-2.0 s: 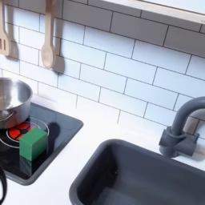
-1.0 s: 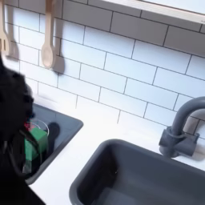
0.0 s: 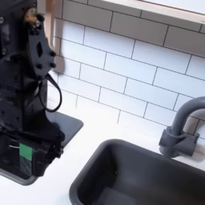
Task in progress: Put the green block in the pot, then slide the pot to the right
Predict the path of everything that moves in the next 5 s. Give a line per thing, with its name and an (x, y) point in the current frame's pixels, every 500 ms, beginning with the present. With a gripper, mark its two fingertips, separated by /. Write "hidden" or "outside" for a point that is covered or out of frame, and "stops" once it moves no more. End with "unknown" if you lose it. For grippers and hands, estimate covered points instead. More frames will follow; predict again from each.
green block: (33, 144) (33, 144) (33, 144) (33, 144) (33, 144) (33, 144) (33, 144) (33, 144) (34, 145) (34, 147) (32, 149)
black robot gripper: (38, 175)/(0, 157) (42, 155)/(4, 139) (40, 142)/(4, 130) (39, 141)/(5, 130) (42, 147)/(11, 135) (43, 151)/(12, 137) (43, 156)/(13, 142) (47, 161)/(17, 147) (47, 163)/(19, 150) (46, 163)/(21, 153) (42, 163)/(20, 154)

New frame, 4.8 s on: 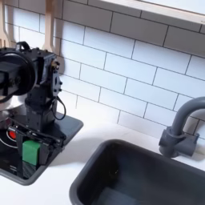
green block: (33, 150) (30, 147) (24, 138) (14, 120) (5, 103) (1, 95) (1, 93) (2, 93) (3, 97) (4, 105) (4, 107)
black robot gripper: (43, 164)/(21, 155) (40, 161)/(18, 152) (34, 153)/(12, 143) (26, 134)/(3, 124) (16, 117)/(0, 108) (7, 108)/(0, 99) (7, 104)/(0, 96) (9, 102)/(0, 95) (11, 103)/(0, 95) (14, 103)/(0, 94) (14, 107)/(0, 97)

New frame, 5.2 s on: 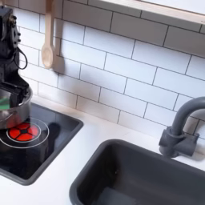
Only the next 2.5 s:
green block: (4, 107) (6, 113) (14, 122) (19, 126) (25, 132) (29, 136)
steel pot: (9, 103) (12, 109) (17, 117) (21, 122) (25, 127) (28, 131)
black robot gripper: (14, 109)/(0, 99) (17, 119)/(0, 109) (28, 127)/(2, 116) (34, 132)/(8, 121) (40, 137)/(14, 126) (45, 141)/(19, 129)

